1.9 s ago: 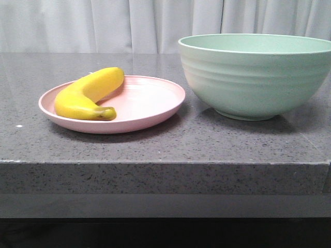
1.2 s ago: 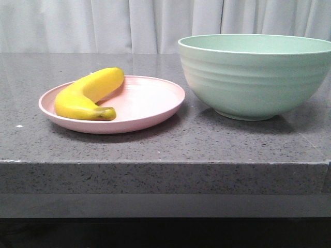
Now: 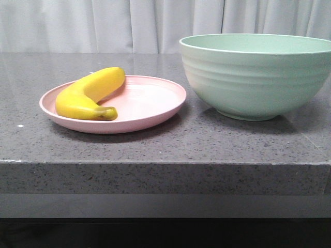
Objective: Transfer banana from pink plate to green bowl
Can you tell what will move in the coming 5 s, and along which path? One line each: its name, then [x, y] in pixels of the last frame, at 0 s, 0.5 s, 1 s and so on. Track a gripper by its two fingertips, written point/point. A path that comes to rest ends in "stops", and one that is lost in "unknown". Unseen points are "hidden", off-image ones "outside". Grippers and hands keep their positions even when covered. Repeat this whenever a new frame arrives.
yellow banana: [87, 95] [87, 95] [87, 95] [87, 95] [87, 95] [89, 96] hidden hidden hidden hidden [183, 2]
robot's left gripper: outside outside outside [60, 96]/[97, 96] [78, 126]/[113, 127] [88, 128]/[109, 129] [105, 83]/[123, 82] [145, 9]/[166, 3] [144, 10]/[165, 4] [143, 7]/[164, 0] [136, 9]/outside

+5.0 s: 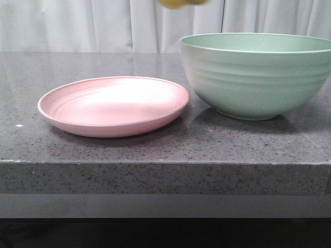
yellow banana: [178, 1] [244, 29] [232, 57] [237, 62] stops
robot's left gripper: [136, 9]/outside [135, 10]/outside [135, 10]/outside [120, 1]/outside outside outside outside outside outside outside outside
robot's right gripper: outside outside/[272, 3] [244, 29]/[264, 34] outside outside outside outside outside stops

